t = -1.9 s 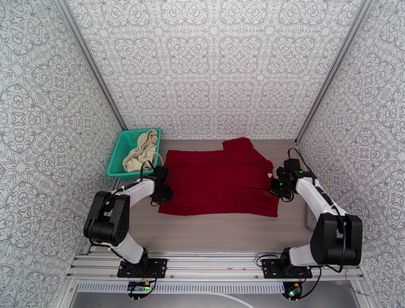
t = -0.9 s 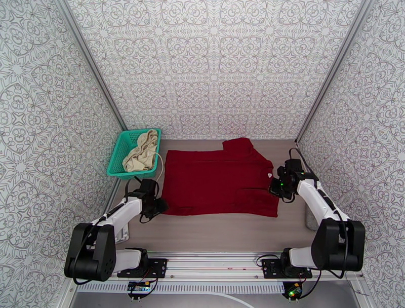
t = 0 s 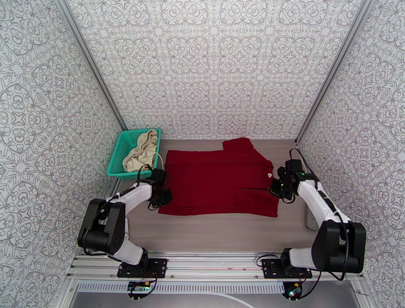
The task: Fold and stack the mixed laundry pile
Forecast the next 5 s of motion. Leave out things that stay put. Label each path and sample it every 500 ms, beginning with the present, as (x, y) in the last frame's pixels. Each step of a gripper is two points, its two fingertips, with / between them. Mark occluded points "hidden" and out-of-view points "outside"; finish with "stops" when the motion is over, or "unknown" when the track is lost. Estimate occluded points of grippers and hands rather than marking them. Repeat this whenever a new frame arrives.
dark red t-shirt: (220, 181) (220, 181) (220, 181) (220, 177) (220, 176) stops
left gripper: (171, 199)/(169, 203) (168, 201)/(167, 203) (163, 204)/(162, 205) (160, 194)/(160, 195) (161, 189)/(161, 190) (163, 180)/(163, 181) (164, 175)/(163, 176) (163, 176)/(162, 177) (163, 179)/(162, 180) (162, 179)/(160, 182) (173, 186)/(171, 191)
right gripper: (268, 191)/(270, 193) (270, 193)/(271, 195) (275, 199)/(276, 202) (277, 183)/(277, 186) (276, 176)/(277, 179) (274, 171)/(275, 173) (271, 167)/(272, 170) (268, 165)/(269, 167) (264, 162)/(265, 164) (263, 157)/(264, 159) (261, 162)/(265, 166)

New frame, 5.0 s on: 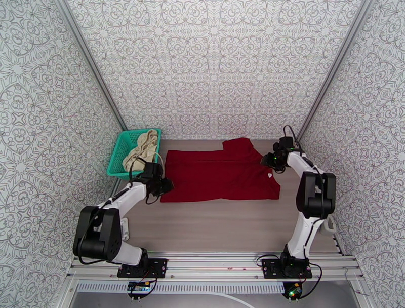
dark red t-shirt: (220, 173) (220, 173) (220, 173) (220, 173) (220, 175) (220, 175) (220, 183) (219, 189) (219, 189) (221, 194) (221, 196)
left gripper: (173, 186)/(171, 191) (172, 194)/(168, 198) (171, 193)/(167, 197) (170, 192)/(166, 196) (169, 191)/(165, 196) (181, 183)/(177, 188) (180, 196)/(176, 201) (179, 204)/(175, 209) (181, 195)/(177, 200) (182, 197)/(178, 202) (180, 176)/(177, 180)
right gripper: (261, 162)/(265, 166) (273, 182)/(279, 187) (273, 192)/(282, 198) (277, 191)/(286, 197) (282, 191)/(290, 197) (263, 189)/(272, 195) (269, 199)/(277, 207) (272, 207)/(279, 216) (265, 199)/(273, 208) (270, 205)/(278, 215) (268, 181)/(275, 189)

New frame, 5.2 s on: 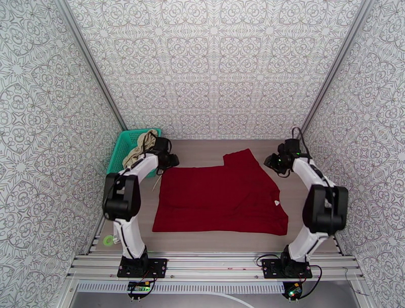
left gripper: (179, 162)/(176, 166) (178, 165)/(175, 169) (170, 165)/(168, 169) (175, 166)/(173, 170) (177, 165)/(175, 170) (180, 162)/(177, 166) (181, 162)/(178, 166) (181, 162)/(179, 165) (179, 162)/(178, 165) (177, 163)/(176, 165) (176, 164)/(175, 166)
right gripper: (265, 164)/(272, 170) (255, 171)/(265, 177) (261, 178)/(270, 184) (261, 175)/(270, 180) (267, 179)/(275, 184) (272, 181)/(280, 187) (268, 163)/(276, 168) (255, 157)/(262, 161) (253, 157)/(258, 160) (254, 156)/(257, 158) (258, 154)/(259, 155)

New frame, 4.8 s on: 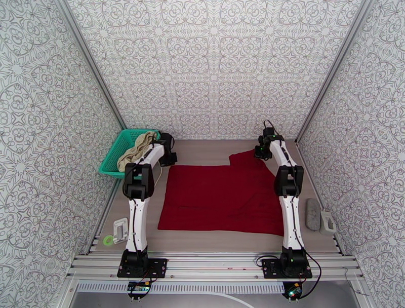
dark red t-shirt: (227, 196) (227, 196) (227, 197) (226, 198) (226, 200) (226, 202) stops
left gripper: (176, 164)/(175, 165) (177, 165)/(175, 167) (175, 167)/(174, 169) (173, 168)/(172, 169) (171, 172)/(170, 173) (171, 175)/(170, 176) (173, 175)/(172, 178) (175, 175)/(173, 179) (181, 182)/(179, 185) (184, 186)/(182, 190) (184, 186)/(182, 190)
right gripper: (255, 155)/(257, 157) (262, 151)/(263, 153) (266, 157)/(267, 158) (271, 161)/(272, 162) (273, 168)/(274, 169) (269, 170)/(271, 173) (261, 170)/(265, 173) (253, 170)/(258, 174) (241, 172)/(248, 176) (236, 175)/(244, 179) (238, 177)/(246, 182)

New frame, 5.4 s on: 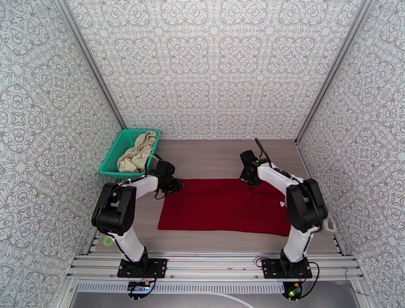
right gripper: (240, 179)/(247, 184) (234, 174)/(241, 179) (232, 178)/(240, 182) (234, 179)/(242, 183) (239, 182)/(245, 187) (242, 180)/(248, 185) (240, 177)/(246, 181) (236, 177)/(243, 182) (238, 182)/(245, 187) (245, 196)/(251, 202) (257, 187)/(262, 194)

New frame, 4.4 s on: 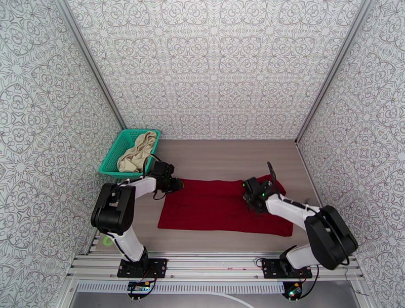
dark red t-shirt: (226, 205) (226, 205) (226, 205) (226, 205) (226, 205) (224, 205) (222, 205) (221, 205) (220, 203) (220, 202) (220, 196)
left gripper: (184, 186)/(182, 190) (184, 186)/(182, 190) (184, 186)/(182, 190) (184, 186)/(182, 190) (184, 186)/(182, 190) (181, 187)/(179, 191) (178, 188)/(176, 192) (173, 188)/(167, 194) (172, 184)/(166, 190) (177, 183)/(171, 188) (180, 188)/(172, 193)
right gripper: (244, 197)/(249, 203) (255, 188)/(261, 195) (263, 183)/(269, 191) (266, 181)/(273, 190) (270, 189)/(276, 198) (272, 192)/(278, 201) (268, 182)/(275, 189) (263, 177)/(270, 184) (262, 172)/(269, 179) (257, 173)/(264, 180) (248, 174)/(254, 183)

